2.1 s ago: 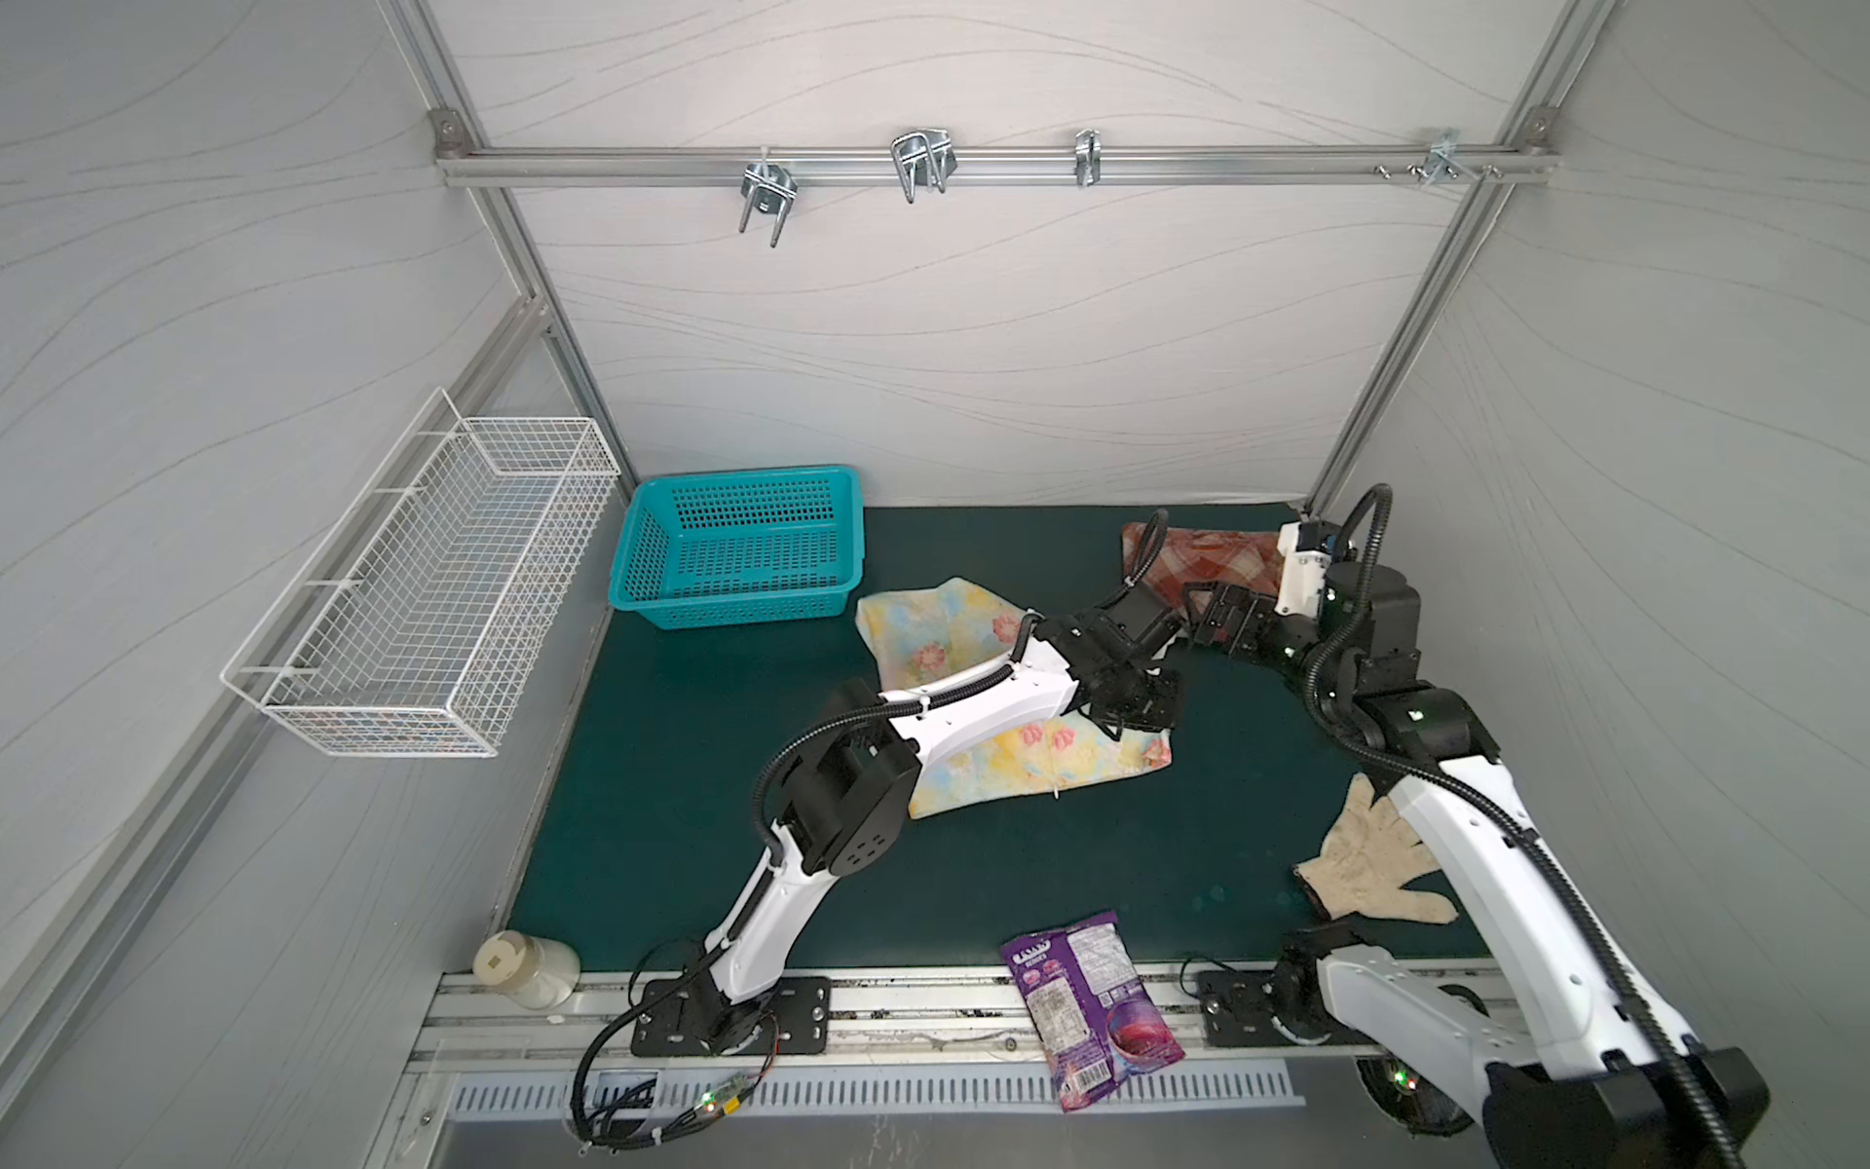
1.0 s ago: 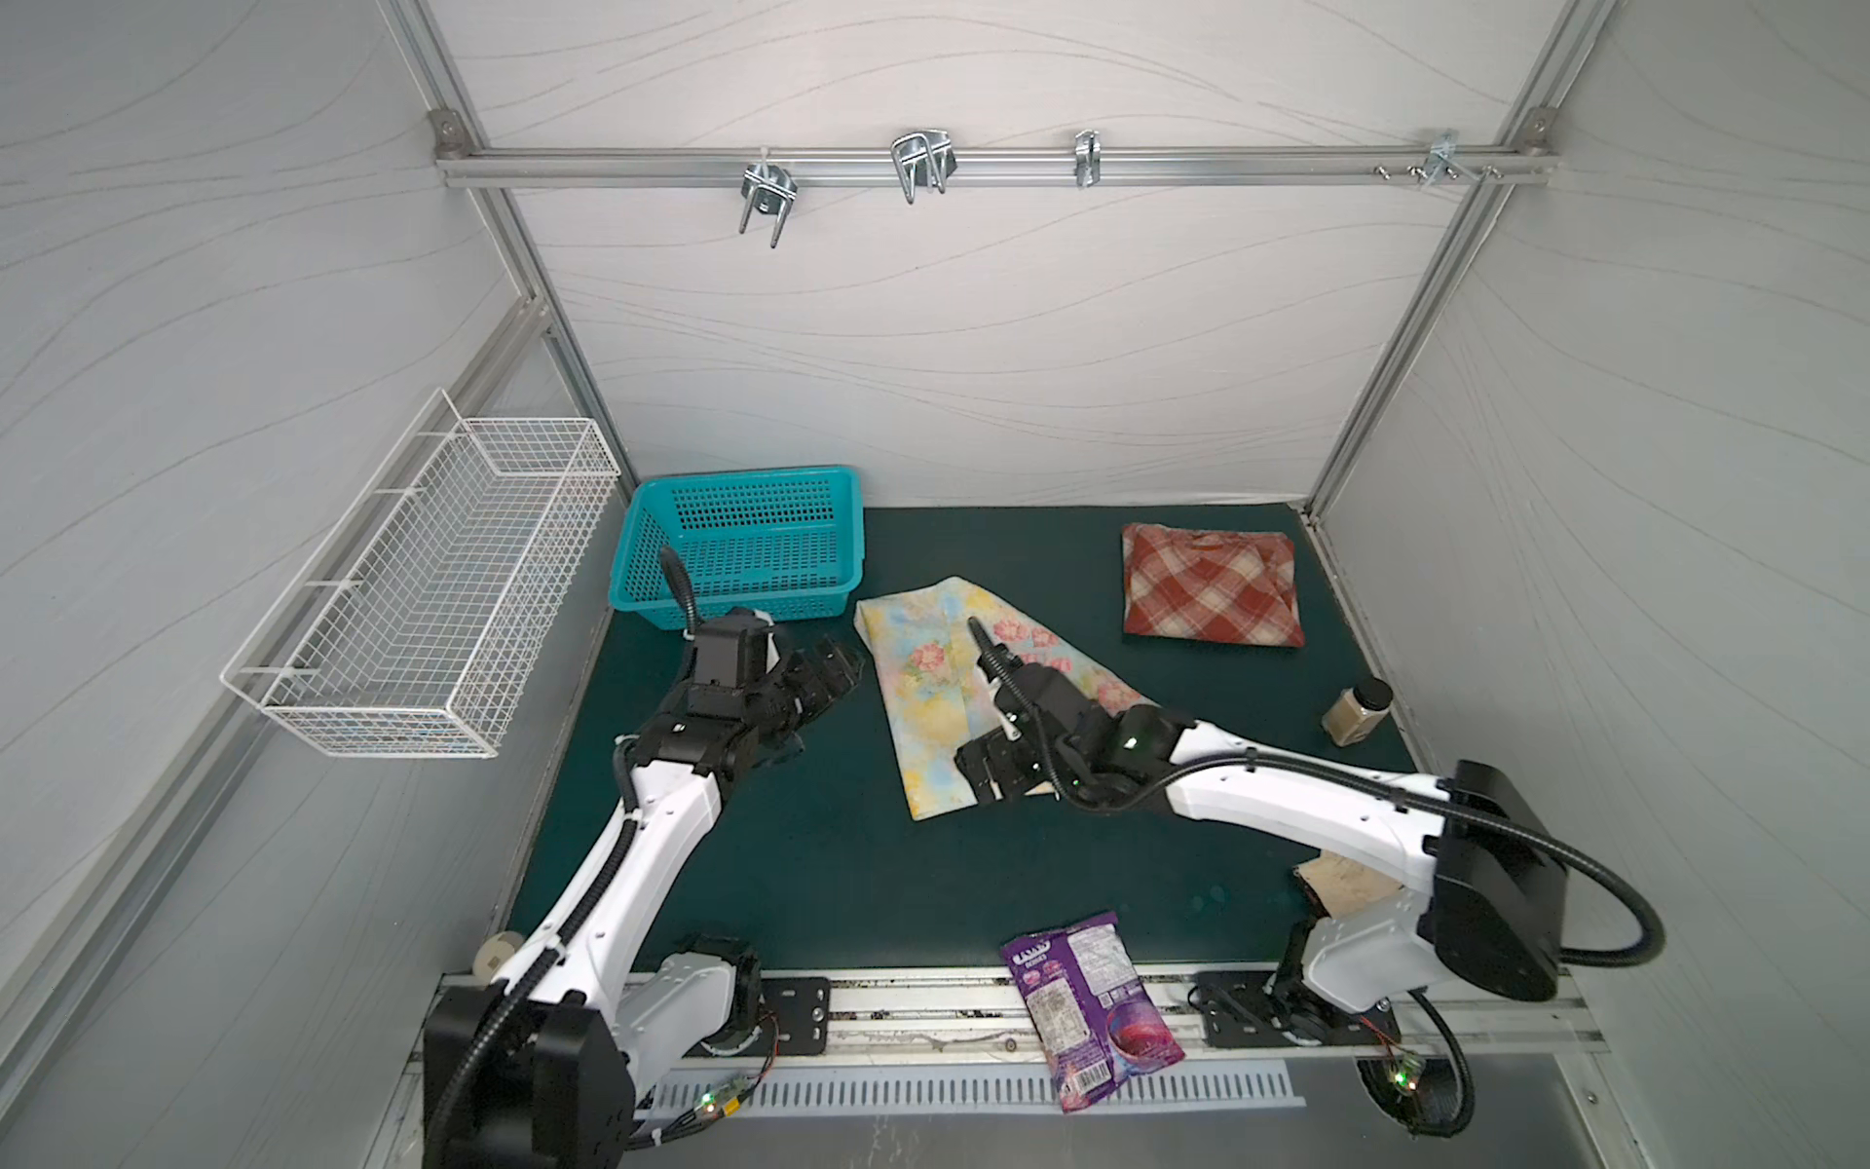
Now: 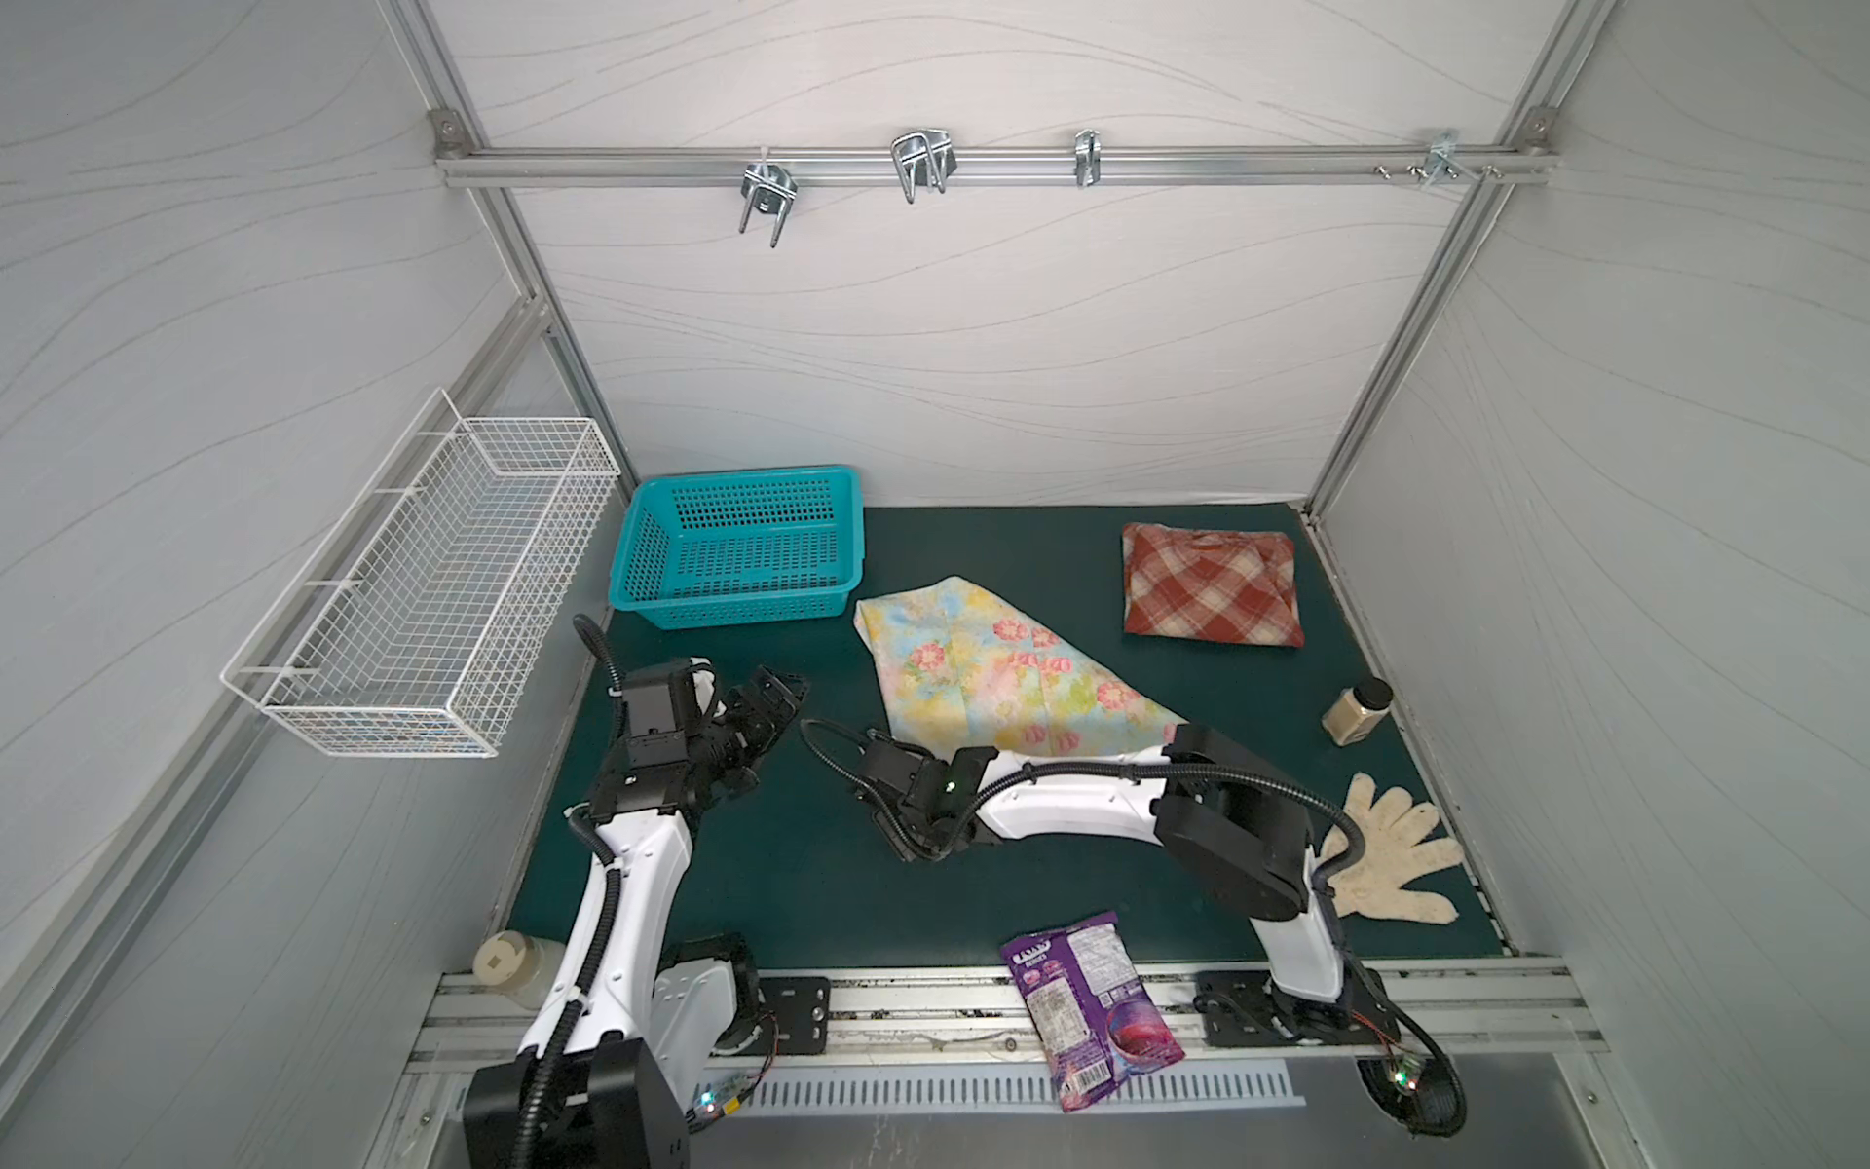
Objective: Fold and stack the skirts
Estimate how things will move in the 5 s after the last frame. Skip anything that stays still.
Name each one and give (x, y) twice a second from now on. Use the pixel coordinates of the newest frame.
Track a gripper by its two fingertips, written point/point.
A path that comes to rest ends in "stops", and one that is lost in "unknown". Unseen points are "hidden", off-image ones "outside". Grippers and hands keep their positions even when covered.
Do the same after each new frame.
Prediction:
floral skirt: (1005, 707) (1005, 707) (1013, 697) (1021, 686) (1042, 696) (1049, 701) stops
left gripper: (807, 684)/(783, 731) (809, 687)/(783, 728) (821, 688)/(795, 732) (833, 689)/(807, 736) (877, 692)/(852, 731) (935, 707)/(909, 745) (948, 725)/(928, 760) (961, 742)/(947, 774) (945, 745)/(939, 774) (953, 748)/(944, 772) (954, 707)/(946, 725)
right gripper: (865, 801)/(906, 859) (874, 780)/(915, 842) (952, 746)/(980, 790) (1030, 711)/(1045, 738) (1099, 702)/(1108, 722) (1122, 710)/(1131, 731) (1119, 720)/(1128, 741) stops

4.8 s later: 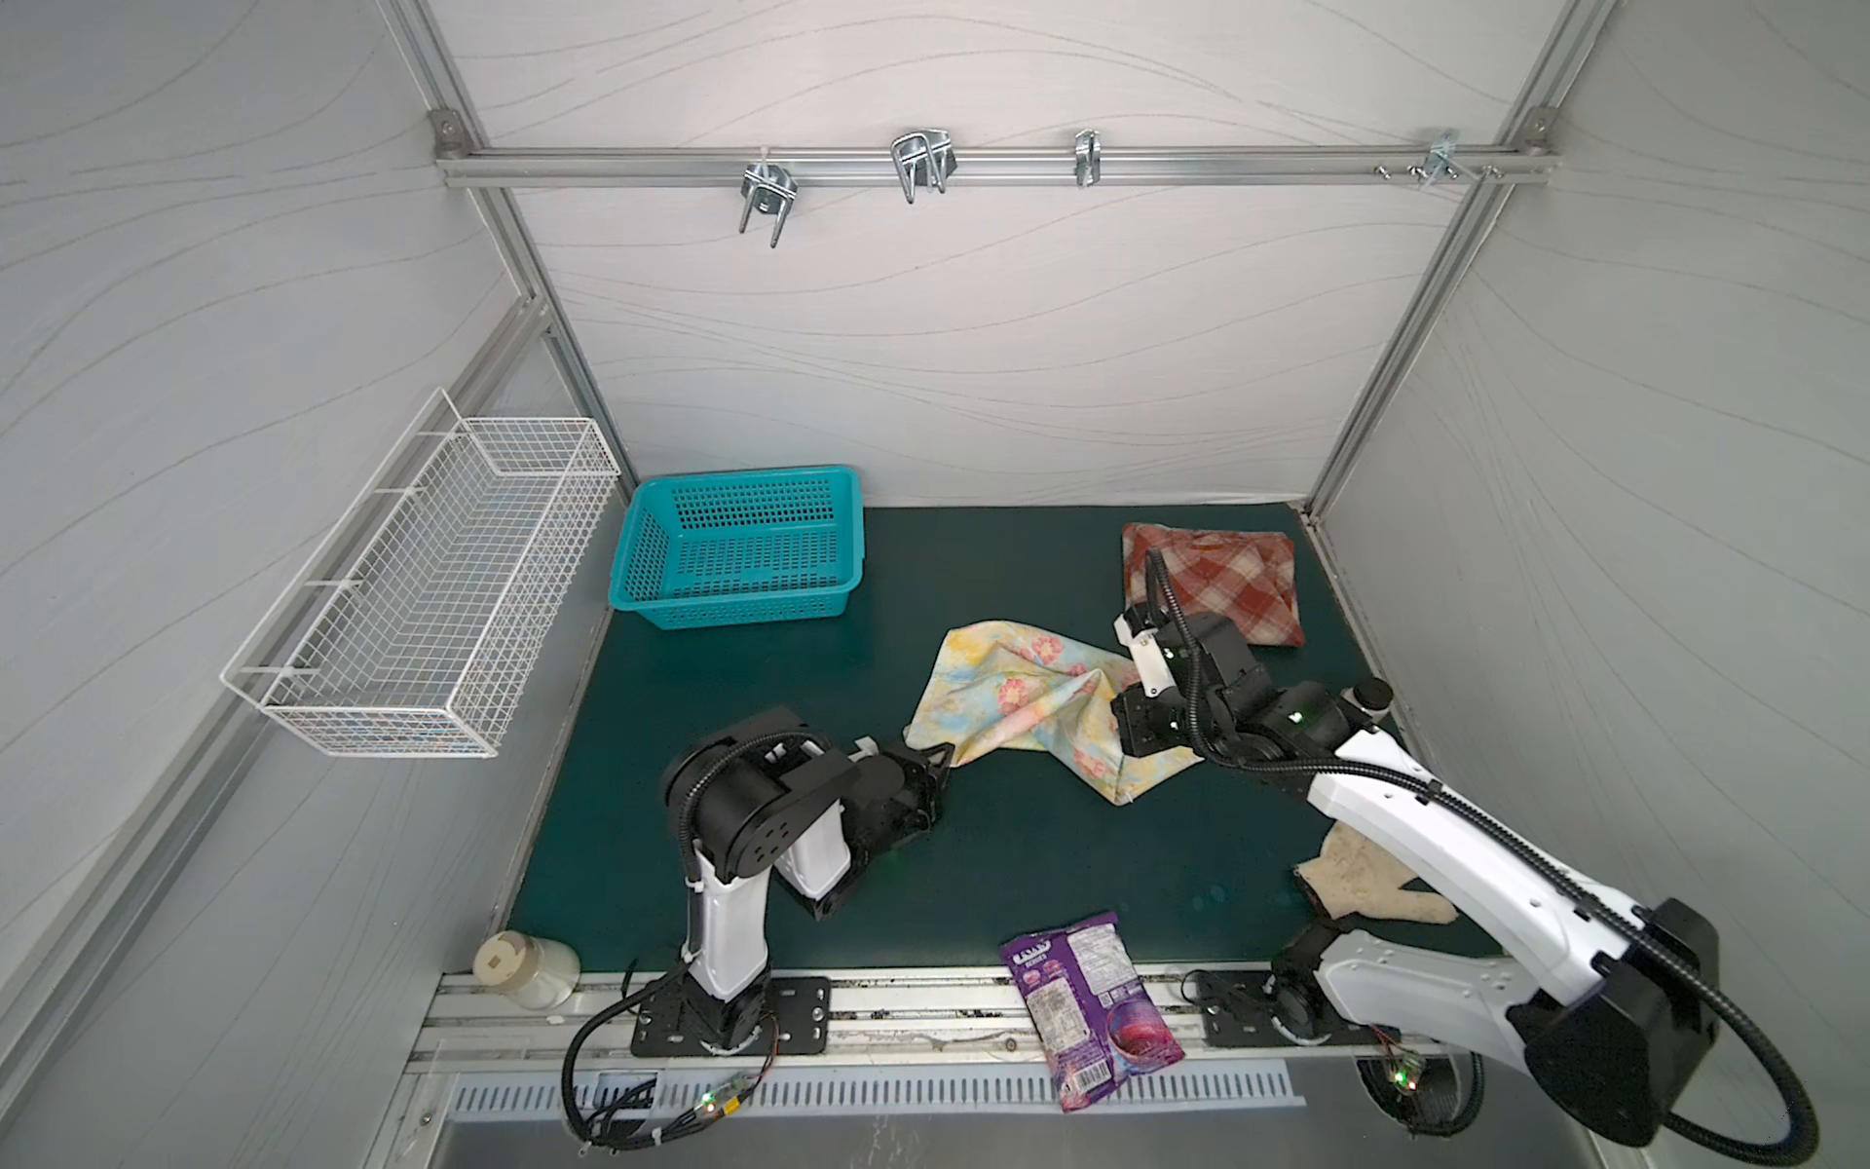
floral skirt: (1049, 704) (1061, 707) (1014, 672) (947, 628) (1063, 529) (991, 698) (944, 742) (947, 687) (913, 638) (1038, 555) (996, 670)
left gripper: (953, 748)/(944, 769) (955, 646)/(950, 660) (915, 576)/(909, 593) (865, 424)/(862, 435) (906, 421)/(903, 433) (862, 681)/(856, 696) (809, 716)/(804, 731) (812, 573)/(807, 584) (822, 438)/(819, 450) (912, 438)/(909, 450) (878, 663)/(869, 681)
right gripper: (1119, 734)/(1128, 754) (1119, 731)/(1128, 751) (1096, 646)/(1102, 658) (1131, 567)/(1137, 579) (1178, 491)/(1180, 503) (1075, 736)/(1078, 748) (1011, 821)/(1017, 833) (1008, 681)/(1011, 693) (1063, 590)/(1066, 602) (1105, 518)/(1108, 530) (1034, 699)/(1042, 713)

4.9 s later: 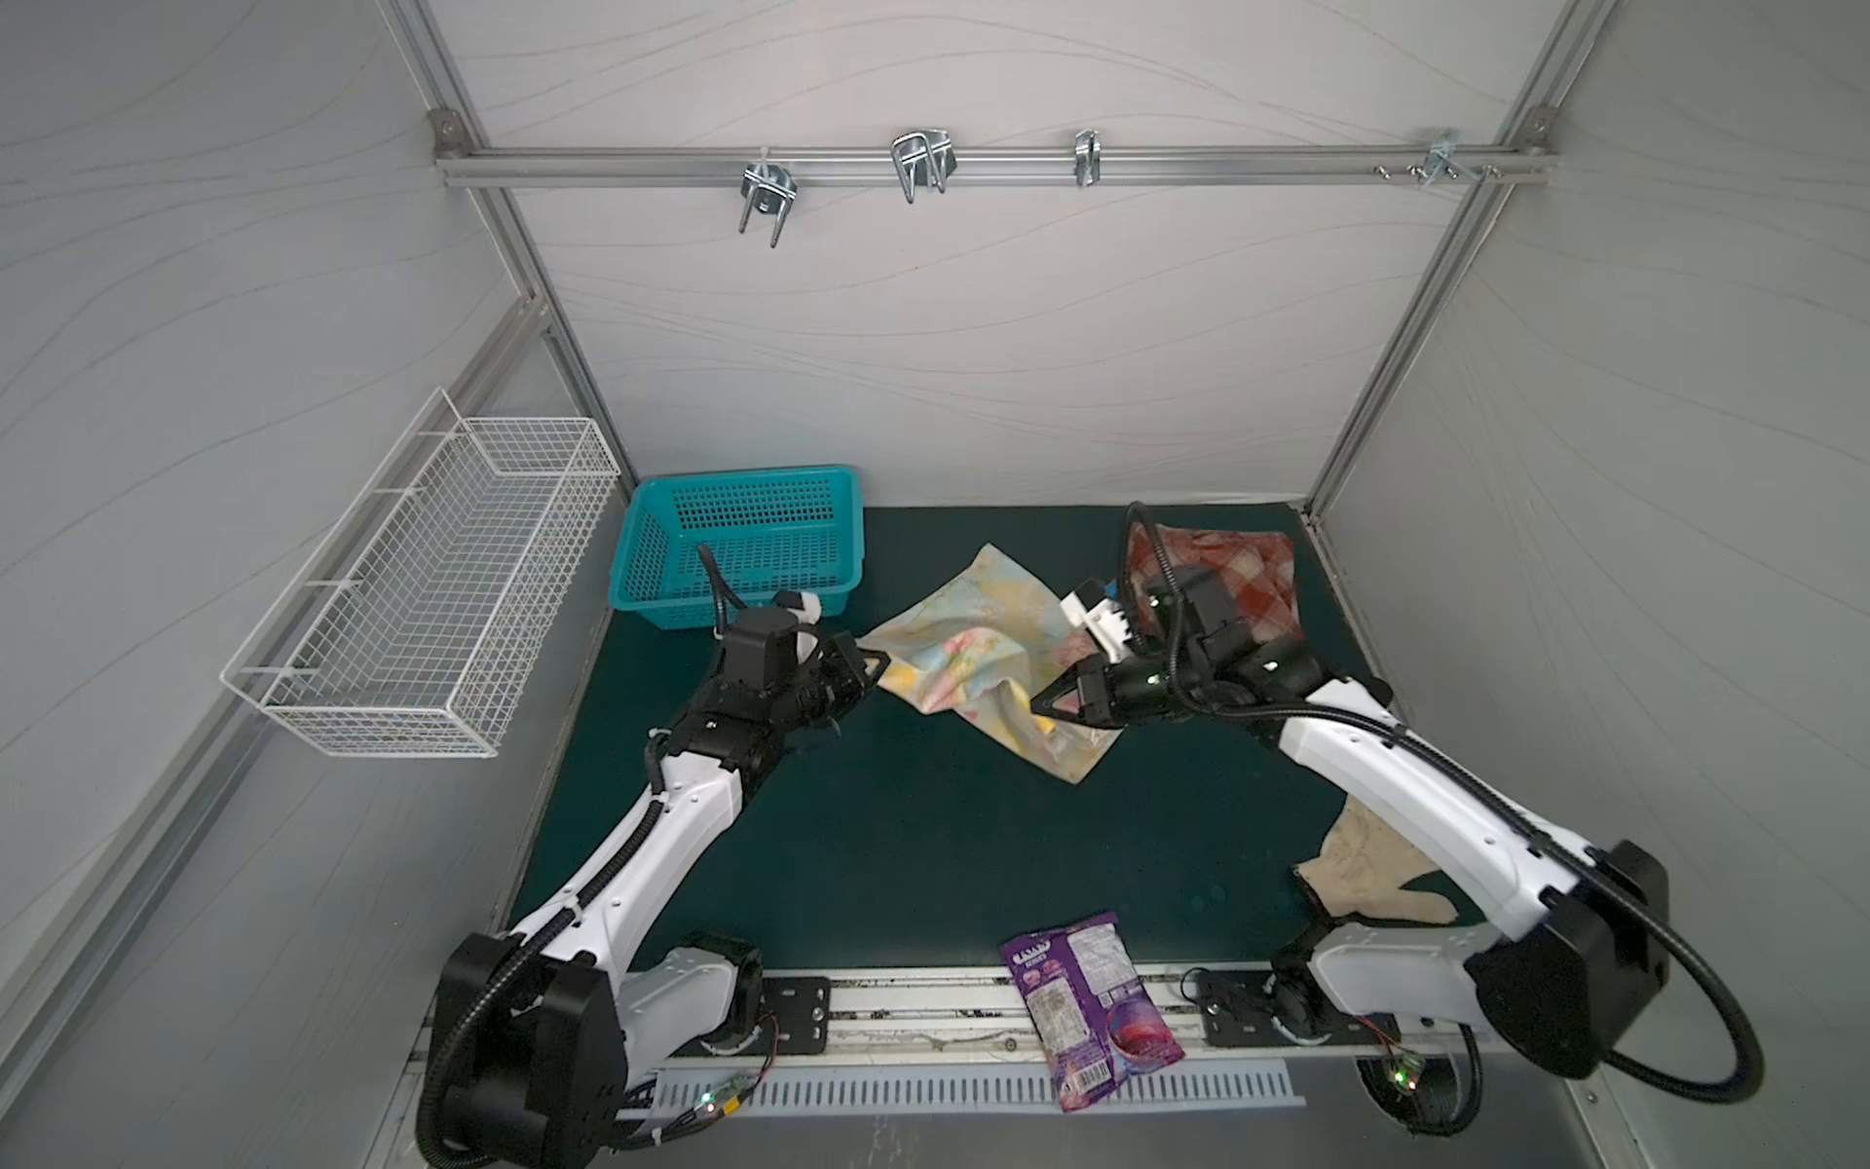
floral skirt: (1002, 660) (974, 708) (958, 734) (960, 734) (961, 734) (974, 730) (994, 724) stops
left gripper: (888, 658)/(882, 669) (837, 684)/(816, 730) (858, 672)/(805, 759) (878, 692)/(819, 776) (848, 741)/(818, 790) (830, 763)/(817, 790) (833, 752)/(820, 782) (841, 724)/(814, 770) stops
right gripper: (1031, 701)/(1034, 713) (1045, 690)/(1073, 715) (1074, 667)/(1113, 696) (1088, 666)/(1138, 697) (1083, 673)/(1138, 707) (1090, 659)/(1142, 696) (1118, 640)/(1166, 680) (1083, 671)/(1118, 712) (1037, 732)/(1064, 775) (1019, 770)/(1045, 814) (1011, 772)/(1037, 815)

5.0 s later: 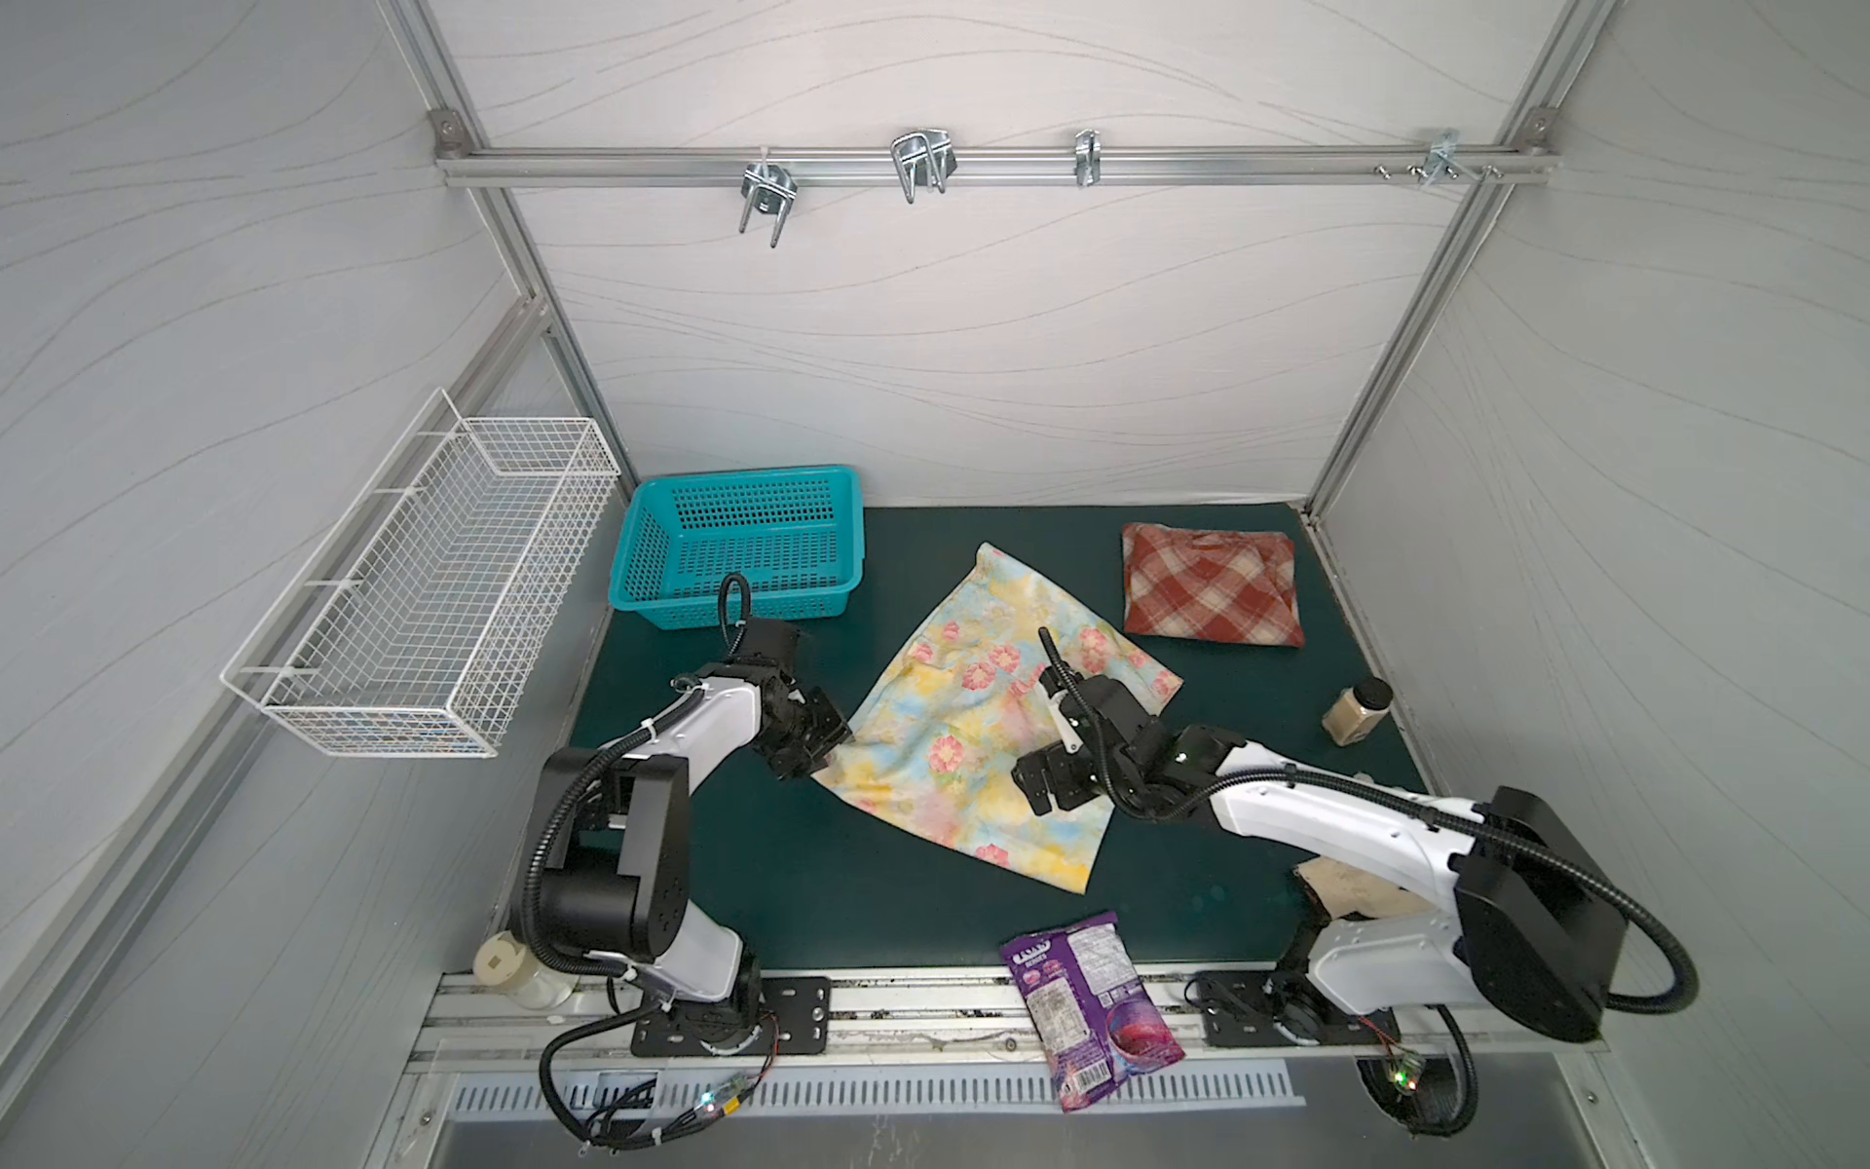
floral skirt: (999, 722) (1001, 706) (1002, 693) (998, 696) (995, 696) (992, 692) (975, 690) (968, 683) (992, 633) (1013, 596) (992, 656)
left gripper: (850, 731)/(815, 769) (842, 703)/(823, 730) (835, 678)/(829, 695) (832, 662)/(826, 678) (828, 653)/(822, 669) (825, 643)/(819, 659) (822, 615)/(816, 628) (826, 573)/(820, 584) (846, 506)/(840, 517) (860, 470)/(854, 482) (834, 585)/(827, 599)
right gripper: (1011, 772)/(1037, 815) (1008, 814)/(1032, 851) (1003, 856)/(1027, 887) (997, 886)/(1019, 915) (991, 873)/(1006, 900) (979, 861)/(992, 886) (996, 832)/(1007, 856) (1058, 731)/(1075, 766) (1104, 650)/(1119, 678) (1127, 612)/(1141, 631) (1076, 707)/(1102, 734)

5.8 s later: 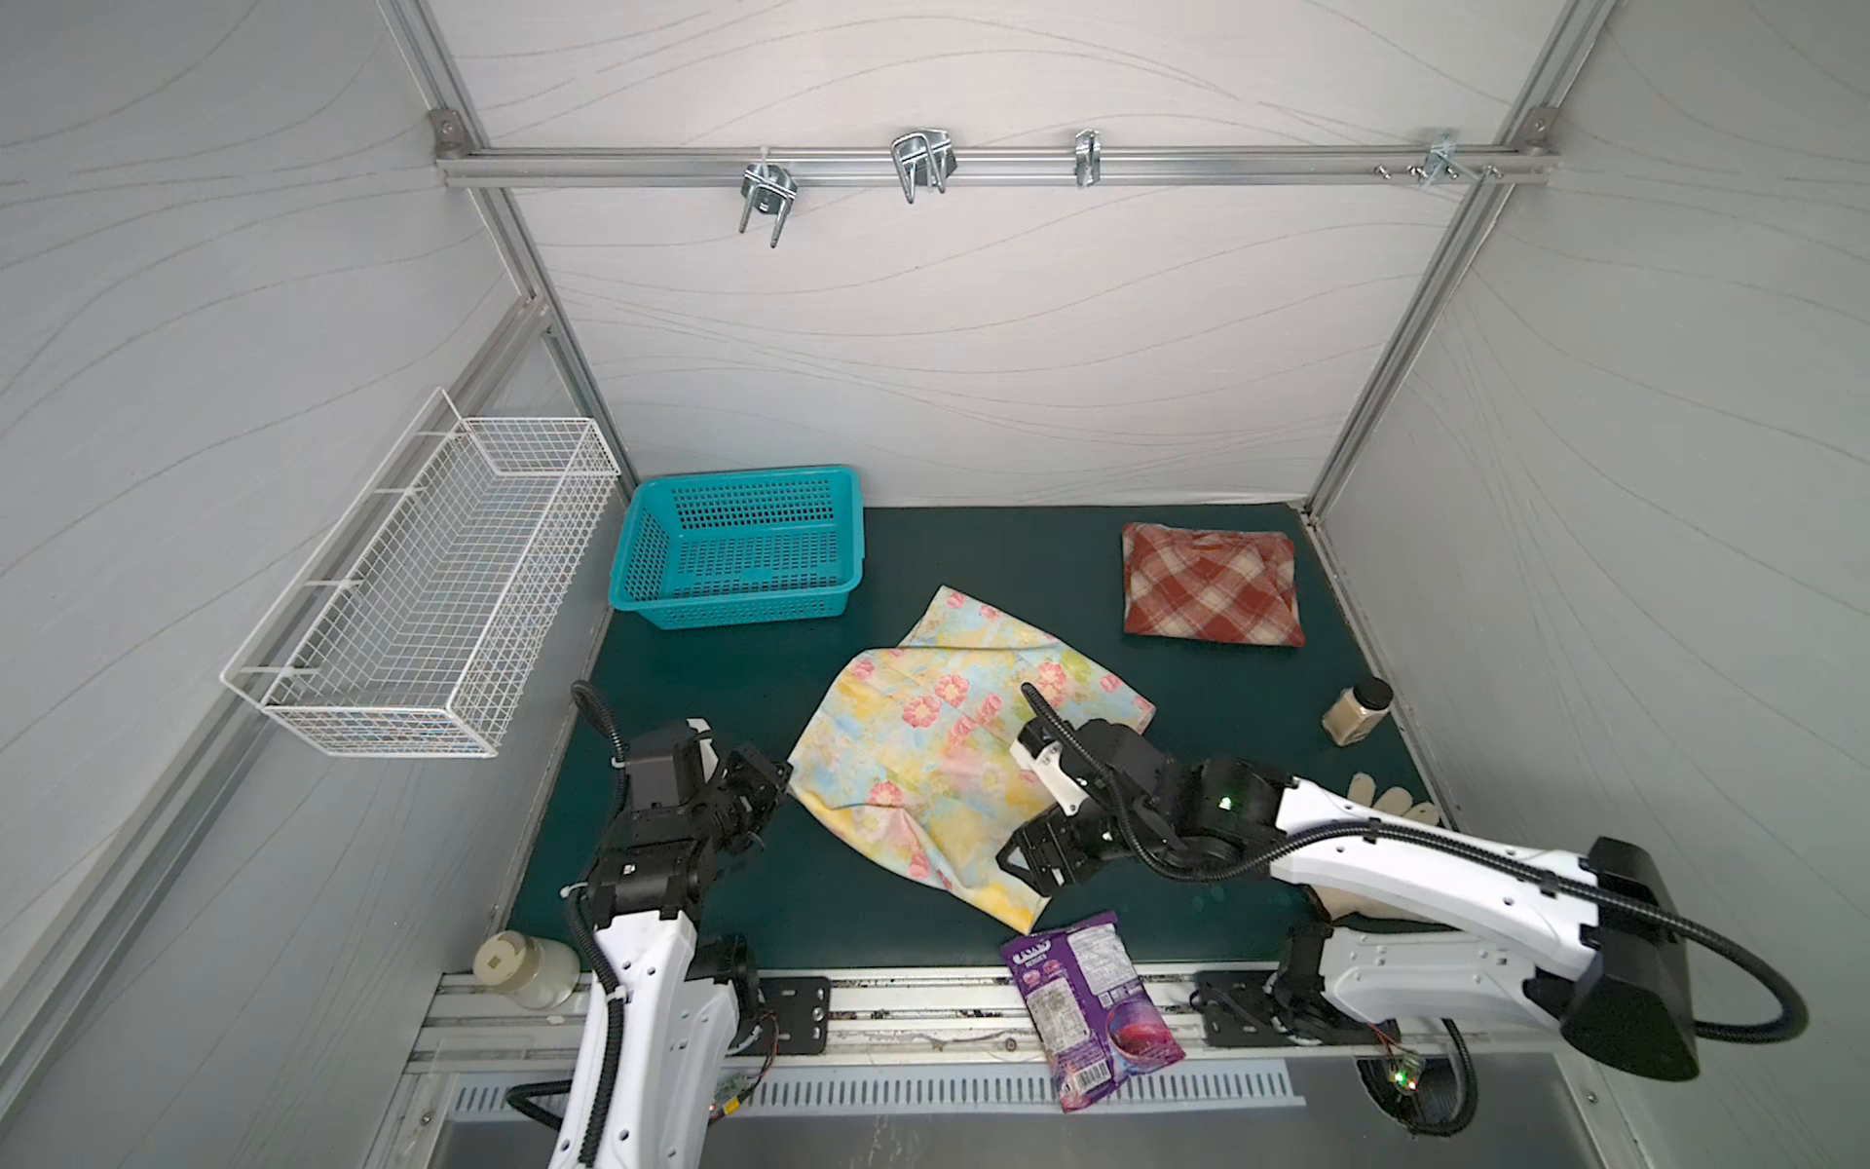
left gripper: (792, 769)/(783, 786) (785, 777)/(769, 819) (781, 778)/(756, 846) (785, 751)/(752, 852) (788, 727)/(753, 800) (809, 698)/(763, 780) (865, 634)/(833, 681) (926, 590)/(862, 652) (923, 589)/(862, 650) (917, 591)/(861, 650) (909, 599)/(860, 653)
right gripper: (996, 859)/(1040, 897) (1043, 778)/(1087, 805) (1084, 712)/(1126, 730) (1096, 706)/(1132, 726) (1117, 646)/(1141, 666) (1128, 602)/(1140, 643) (1043, 655)/(1102, 696) (976, 804)/(1020, 833) (932, 829)/(972, 857) (917, 857)/(954, 884) (947, 888)/(978, 916)

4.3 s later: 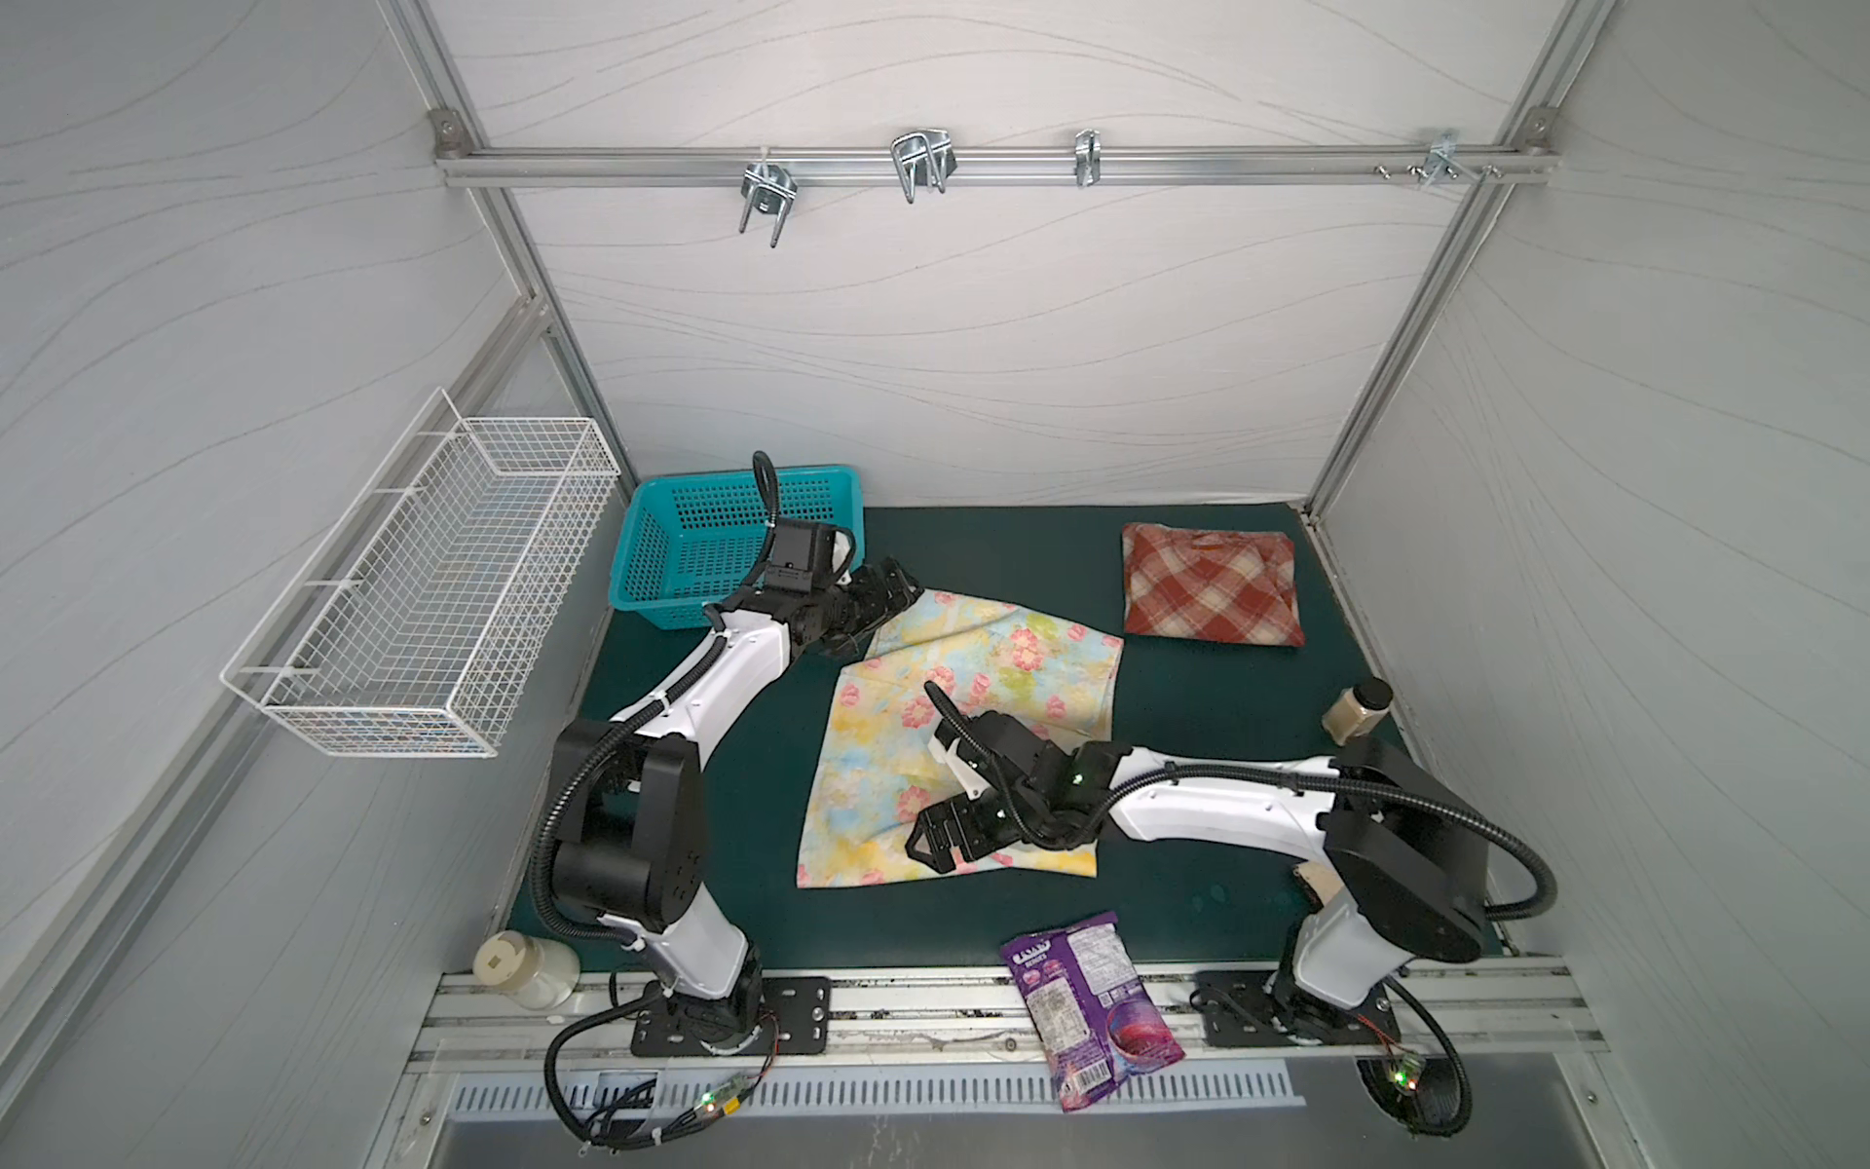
left gripper: (920, 587)/(862, 649) (912, 596)/(860, 652) (907, 621)/(853, 679) (909, 705)/(828, 788) (896, 755)/(817, 843) (889, 774)/(812, 865) (882, 782)/(810, 871) (872, 802)/(809, 884) (862, 820)/(806, 892) (845, 840)/(801, 894) (832, 852)/(801, 896)
right gripper: (906, 845)/(944, 871) (935, 875)/(968, 903) (966, 887)/(997, 916) (1001, 839)/(1038, 868) (1025, 856)/(1056, 880) (1040, 872)/(1069, 893) (1066, 853)/(1094, 880) (1086, 846)/(1112, 873) (1086, 840)/(1119, 873) (1041, 805)/(1075, 837) (1028, 798)/(1063, 830)

